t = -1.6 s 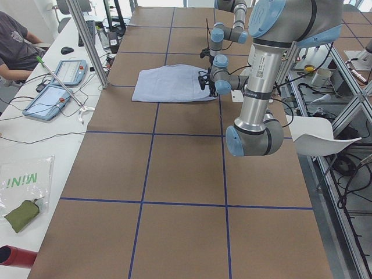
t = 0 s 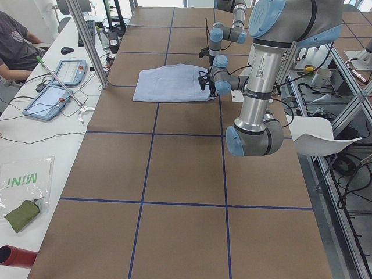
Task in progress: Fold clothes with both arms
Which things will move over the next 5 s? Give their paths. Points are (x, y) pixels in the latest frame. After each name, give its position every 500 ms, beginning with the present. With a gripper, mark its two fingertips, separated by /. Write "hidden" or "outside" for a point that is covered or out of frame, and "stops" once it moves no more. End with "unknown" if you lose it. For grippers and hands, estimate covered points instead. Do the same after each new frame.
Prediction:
light blue shirt: (174, 84) (174, 83) (175, 83) (177, 83) (182, 82) (186, 82) (186, 83) (185, 85) (183, 86) (180, 86) (179, 86)
robot's left gripper: (211, 96)/(211, 96) (211, 96)/(211, 96) (211, 95)/(211, 95) (213, 89)/(213, 89) (220, 79)/(220, 79) (227, 70)/(227, 70) (227, 71)/(227, 71) (212, 71)/(212, 71) (193, 75)/(193, 75) (181, 81)/(181, 81) (173, 85)/(173, 85)
robot's right gripper: (212, 78)/(214, 75) (212, 77)/(212, 76) (211, 75)/(212, 75) (212, 72)/(212, 72) (217, 66)/(218, 66) (224, 58)/(224, 58) (218, 56)/(218, 56) (207, 56)/(208, 55) (194, 58)/(194, 58) (180, 63)/(181, 62) (174, 66)/(174, 66)

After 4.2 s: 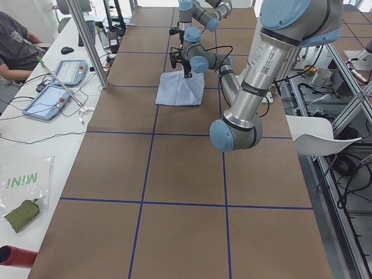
robot's left gripper: (187, 77)/(187, 77) (177, 83)/(177, 83) (170, 87)/(170, 87) (167, 90)/(167, 90) (166, 90)/(166, 90) (166, 90)/(166, 90) (162, 93)/(161, 84) (159, 97)/(157, 84) (155, 100)/(154, 87) stops
robot's right gripper: (187, 60)/(188, 60) (177, 64)/(177, 64) (171, 67)/(172, 66) (170, 68)/(171, 67) (170, 68)/(171, 68) (170, 69)/(171, 68) (166, 69)/(172, 65) (168, 73)/(173, 67) (170, 81)/(172, 74) (165, 84)/(165, 75) (159, 81)/(158, 72)

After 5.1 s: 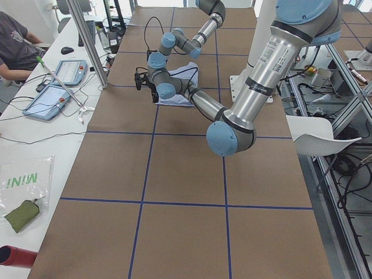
robot's left gripper: (155, 102)/(153, 89) (145, 105)/(145, 92) (131, 130)/(137, 116) (127, 170)/(137, 154) (130, 191)/(141, 172) (138, 202)/(148, 183) (150, 200)/(156, 181) (159, 202)/(167, 183) stops
robot's right gripper: (158, 80)/(157, 71) (147, 64)/(147, 56) (150, 29)/(150, 22) (172, 10)/(170, 4) (184, 5)/(182, 0) (186, 5)/outside stops

